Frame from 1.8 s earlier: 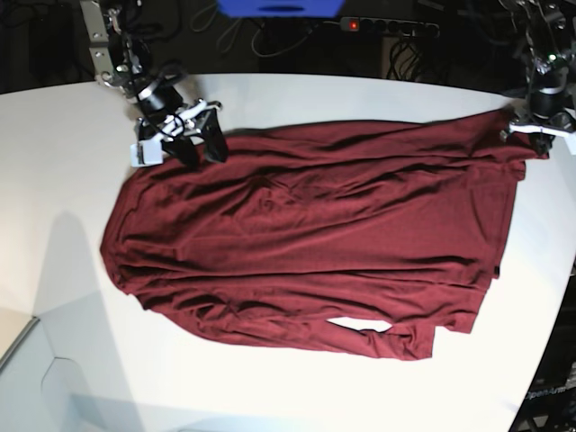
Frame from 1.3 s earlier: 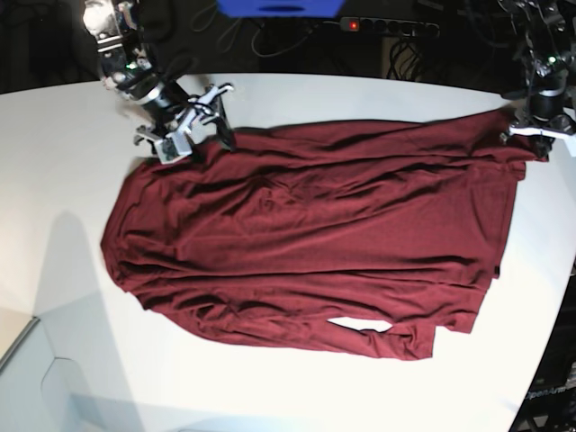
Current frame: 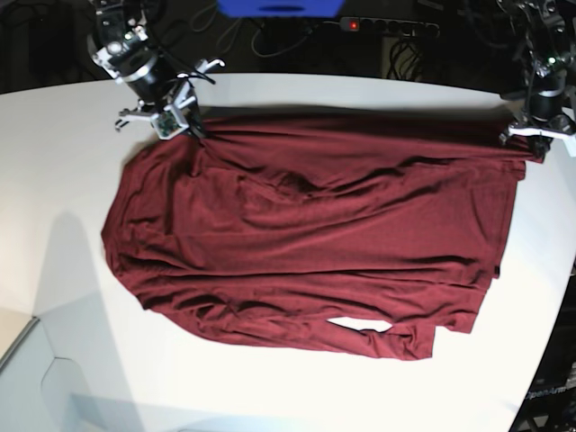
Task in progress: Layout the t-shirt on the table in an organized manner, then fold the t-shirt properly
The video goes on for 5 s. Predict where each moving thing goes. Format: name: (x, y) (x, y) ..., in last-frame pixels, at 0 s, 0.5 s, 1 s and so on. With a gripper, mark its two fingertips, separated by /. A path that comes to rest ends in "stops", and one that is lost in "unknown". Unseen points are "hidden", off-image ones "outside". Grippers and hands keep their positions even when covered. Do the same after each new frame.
dark red long-sleeved t-shirt: (312, 225) (308, 217) (304, 218) (301, 222) (302, 234) stops
robot's left gripper: (537, 157)/(536, 157) (536, 152)/(535, 153) (537, 155)/(537, 155) (540, 170)/(540, 170) (548, 205)/(547, 205) (539, 197)/(539, 198) (529, 192)/(515, 204) (540, 167)/(526, 181) (519, 171)/(505, 183) (487, 179)/(471, 188) (485, 179)/(476, 185)
robot's right gripper: (201, 137)/(199, 138) (195, 109)/(193, 111) (182, 102)/(180, 103) (168, 99)/(166, 101) (164, 143)/(162, 144) (165, 165)/(163, 166) (164, 176)/(162, 177) (172, 175)/(170, 176) (178, 174)/(176, 175) stops

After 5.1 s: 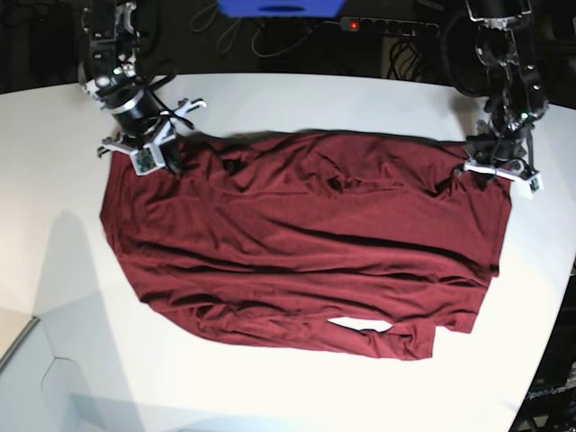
robot's left gripper: (486, 179)/(476, 185) (499, 184)/(499, 184) (499, 186)/(495, 188) (493, 190)/(485, 196) (494, 187)/(472, 201) (476, 187)/(462, 195) (477, 192)/(477, 192) (525, 197)/(524, 198) (522, 171)/(522, 171) (526, 168)/(514, 179) (528, 155)/(511, 170)

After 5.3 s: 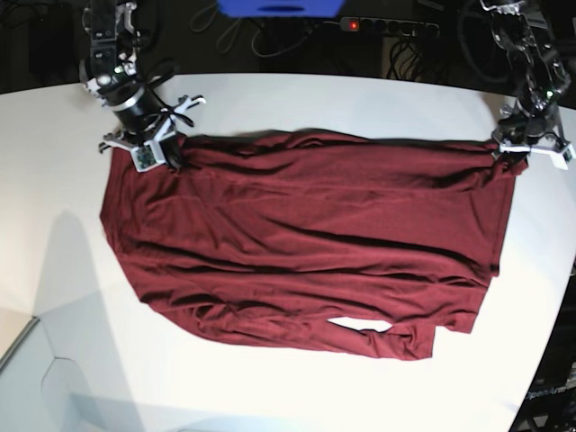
dark red long-sleeved t-shirt: (304, 235) (305, 237) (305, 238) (306, 240) (308, 242) (310, 246) stops
robot's left gripper: (525, 150)/(509, 165) (524, 153)/(517, 160) (529, 181)/(528, 183) (553, 219)/(551, 220) (553, 218)/(551, 219) (567, 222)/(565, 224) (564, 220)/(562, 222) (555, 214)/(553, 215) (547, 222)/(545, 223) stops
robot's right gripper: (179, 167)/(177, 168) (179, 167)/(177, 168) (183, 162)/(181, 163) (203, 155)/(201, 157) (173, 160)/(170, 161) (175, 184)/(173, 185) (176, 179)/(174, 180) (180, 198)/(172, 202) (216, 171)/(192, 183) (256, 152)/(235, 166) (254, 181)/(232, 195)

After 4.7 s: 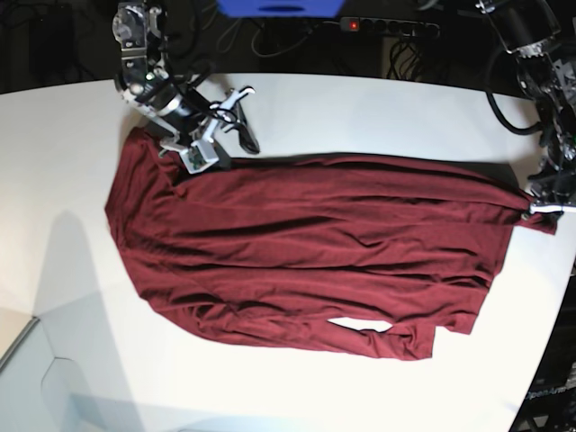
dark red long-sleeved t-shirt: (309, 247) (309, 247) (309, 247) (309, 248) (310, 248) (312, 248) (313, 244) (315, 233) stops
robot's left gripper: (550, 222)/(548, 224) (550, 222)/(548, 224) (550, 222)/(548, 224) (549, 222)/(548, 223) (549, 221)/(547, 223) (553, 228)/(552, 230) (574, 217)/(573, 218) (574, 207)/(572, 208) (574, 208)/(572, 209) (574, 207)/(572, 209) (574, 214)/(574, 215)
robot's right gripper: (256, 156)/(234, 169) (249, 194)/(227, 208) (237, 179)/(215, 192) (207, 181)/(181, 195) (203, 189)/(183, 199) (188, 179)/(188, 180) (182, 153)/(181, 154) (202, 114)/(201, 114) (186, 158)/(185, 159) (177, 185)/(176, 186) (199, 182)/(166, 198)

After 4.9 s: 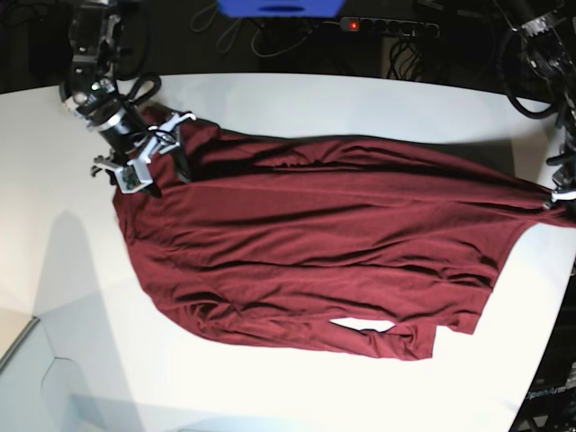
robot's left gripper: (574, 215)/(574, 216) (574, 216)/(574, 218) (562, 214)/(561, 216) (563, 215)/(561, 217) (563, 215)/(561, 216) (563, 215)/(561, 217) (564, 215)/(563, 217) (564, 215)/(562, 217) (574, 221)/(572, 222) outside (559, 240)/(557, 241)
robot's right gripper: (191, 182)/(165, 195) (251, 168)/(215, 189) (311, 148)/(281, 172) (305, 155)/(286, 170) (305, 157)/(286, 172) (301, 157)/(289, 166) (288, 159)/(287, 160) (280, 149)/(279, 150) (288, 106)/(287, 107) (288, 132)/(287, 133) (271, 181)/(270, 181)

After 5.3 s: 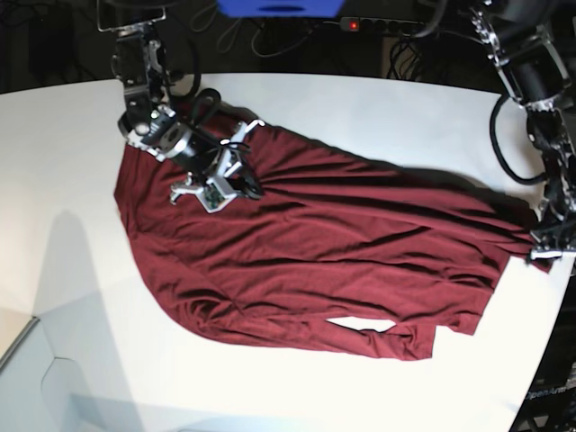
dark red long-sleeved t-shirt: (301, 239) (299, 240) (298, 240) (295, 239) (294, 239) (292, 239) (289, 239) (289, 234) (286, 221) (282, 216) (282, 215)
robot's left gripper: (547, 261)/(546, 263) (541, 282)/(539, 283) (535, 270)/(534, 272) (539, 242)/(523, 255) (543, 241)/(526, 253) (534, 222)/(517, 233) (530, 224)/(512, 234) (529, 203)/(513, 209) (556, 173)/(540, 180) (566, 170)/(550, 176) outside/(573, 249)
robot's right gripper: (260, 197)/(259, 197) (259, 198)/(258, 199) (259, 195)/(258, 196) (249, 182)/(232, 194) (195, 161)/(165, 175) (184, 129)/(156, 138) (142, 147)/(115, 155) (138, 149)/(111, 158) (133, 131)/(105, 141) (129, 125)/(101, 136) (93, 166)/(62, 171)

